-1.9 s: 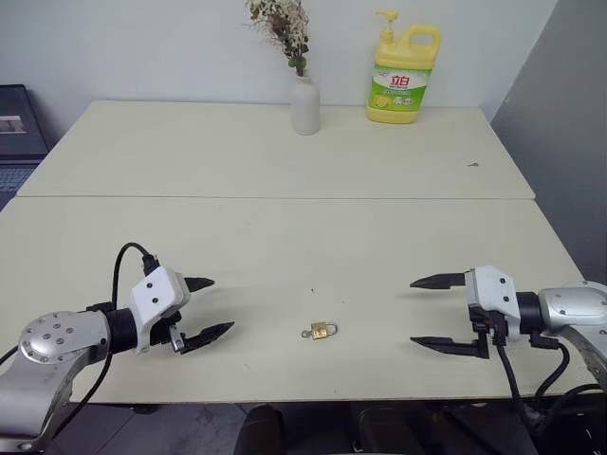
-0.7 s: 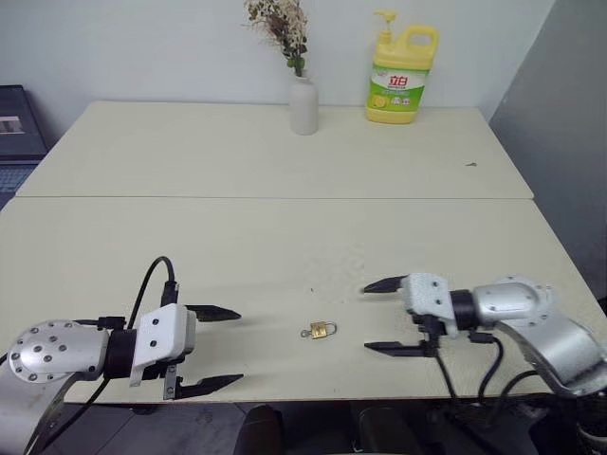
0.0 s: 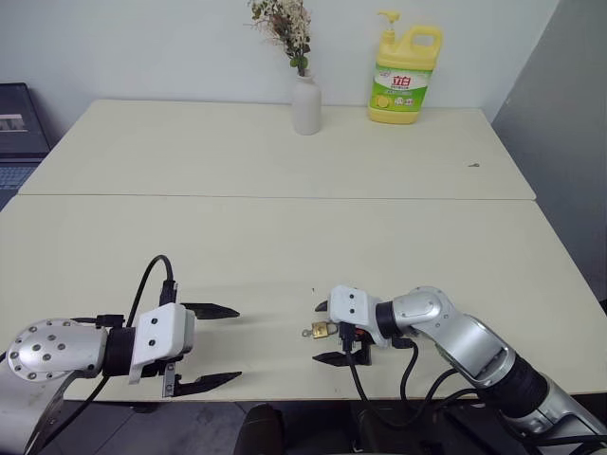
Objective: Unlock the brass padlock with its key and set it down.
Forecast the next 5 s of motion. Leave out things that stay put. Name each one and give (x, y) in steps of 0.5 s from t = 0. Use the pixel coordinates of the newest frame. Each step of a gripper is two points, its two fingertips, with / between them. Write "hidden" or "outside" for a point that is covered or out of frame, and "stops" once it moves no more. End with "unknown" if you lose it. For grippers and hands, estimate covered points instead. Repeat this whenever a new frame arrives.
brass padlock: (322, 330) (324, 325) (334, 317) (348, 261) (355, 220) (346, 206) (342, 209) stops
small silver key: (307, 334) (309, 327) (318, 318) (332, 260) (339, 217) (328, 203) (324, 207) stops
left gripper: (240, 315)/(242, 373) (237, 316)/(238, 374) (241, 294)/(249, 346) (262, 251)/(276, 295) (280, 213)/(299, 248) (299, 198)/(317, 230) (306, 187)/(322, 219) (320, 201)/(324, 210) (322, 207)/(325, 210) stops
right gripper: (315, 310)/(312, 357) (313, 315)/(312, 335) (322, 309)/(322, 326) (336, 250)/(337, 268) (343, 207)/(343, 224) (334, 192)/(334, 211) (331, 195)/(330, 213) stops

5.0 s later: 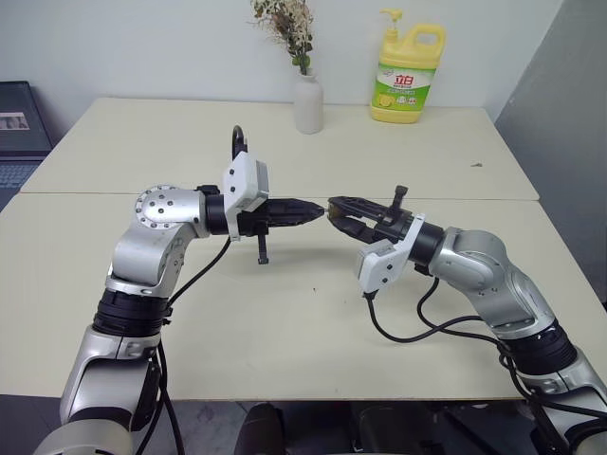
brass padlock: (340, 212) (339, 214) (338, 215) (339, 215) (339, 215) (339, 216) (339, 218) (340, 219) (342, 221) (342, 228) (343, 235)
left gripper: (322, 209)/(325, 212) (322, 210)/(324, 214) (315, 204)/(323, 232) (321, 195)/(335, 218) (331, 201)/(343, 217) (333, 209)/(341, 218) (330, 213)/(337, 221) (331, 214)/(337, 223) (333, 214)/(340, 225) (332, 220)/(340, 231) (333, 225)/(341, 237)
right gripper: (328, 199)/(328, 217) (327, 202)/(327, 219) (326, 202)/(325, 219) (326, 202)/(327, 221) (326, 202)/(328, 222) (335, 202)/(334, 226) (377, 200)/(369, 244) (368, 207)/(363, 235) (346, 215)/(347, 220) (346, 224)/(347, 228) (347, 233)/(348, 239)

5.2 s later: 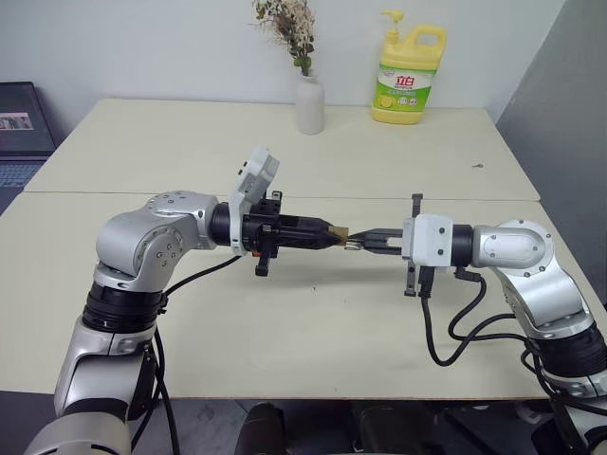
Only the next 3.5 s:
brass padlock: (343, 238) (338, 248) (331, 258) (323, 269) (325, 282) (326, 292) stops
left gripper: (334, 227)/(341, 240) (329, 237)/(337, 248) (323, 249)/(330, 258) (318, 262)/(324, 268) (319, 275)/(325, 282) (308, 282)/(315, 295) (279, 274)/(288, 302) (250, 265)/(261, 309)
right gripper: (347, 237)/(348, 243) (353, 243)/(353, 263) (361, 249)/(360, 287) (368, 254)/(366, 312) (365, 261)/(363, 315) (367, 266)/(364, 319) (371, 272)/(368, 324) (375, 279)/(372, 330)

